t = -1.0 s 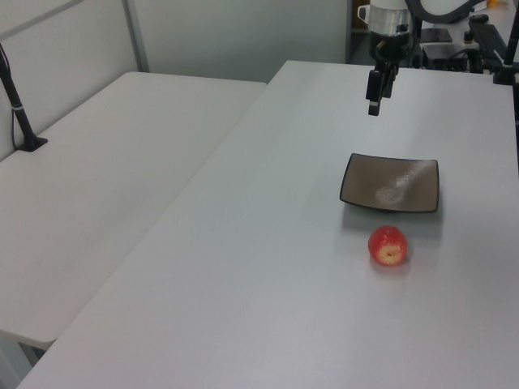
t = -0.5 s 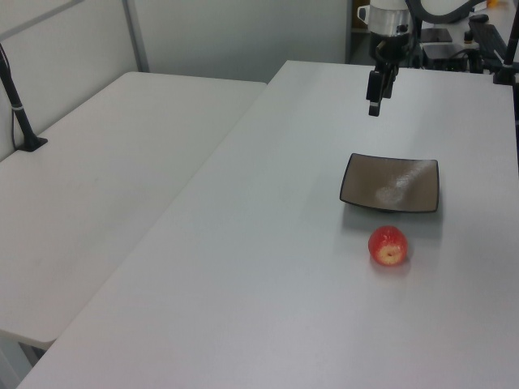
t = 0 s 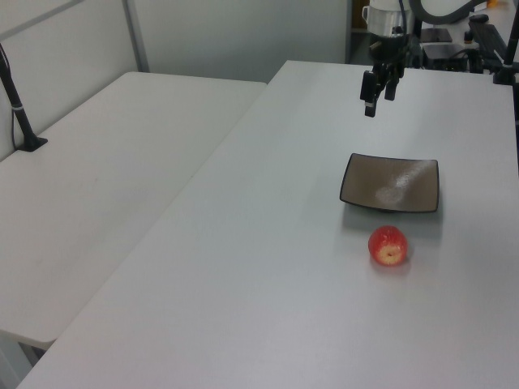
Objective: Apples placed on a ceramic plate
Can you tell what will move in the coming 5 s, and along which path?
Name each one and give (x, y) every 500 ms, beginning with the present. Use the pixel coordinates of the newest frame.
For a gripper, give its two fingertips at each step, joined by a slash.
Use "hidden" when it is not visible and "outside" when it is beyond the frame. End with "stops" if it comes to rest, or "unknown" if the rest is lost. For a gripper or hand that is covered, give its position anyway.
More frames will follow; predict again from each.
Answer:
red apple: (388, 246) (388, 246) (388, 246) (388, 246) (388, 246) (386, 246) (380, 242) (369, 227) (367, 189) (369, 163) (402, 177)
gripper: (388, 101)/(371, 116) (397, 130)/(366, 142) (412, 164)/(369, 170) (413, 209)/(369, 211) (405, 228)/(361, 230) (408, 240)/(364, 243) (400, 245)/(367, 248) (389, 235)/(356, 236) (382, 190)/(352, 191) (385, 159)/(353, 160) (390, 160)/(351, 162)

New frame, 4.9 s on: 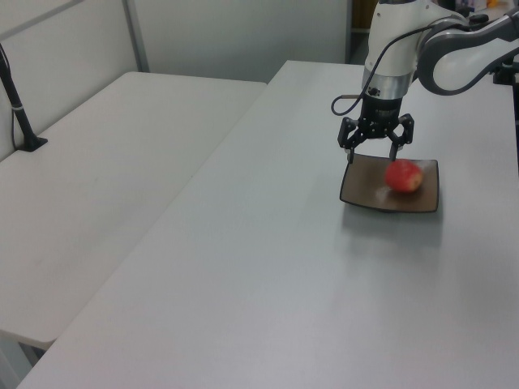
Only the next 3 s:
red apple: (404, 176) (393, 179) (385, 183) (405, 181) stops
gripper: (390, 159)/(351, 162) (389, 159)/(351, 163) (387, 142)/(363, 159) (386, 121)/(382, 143) (391, 98)/(384, 116) (397, 77)/(386, 91) (396, 80)/(385, 95)

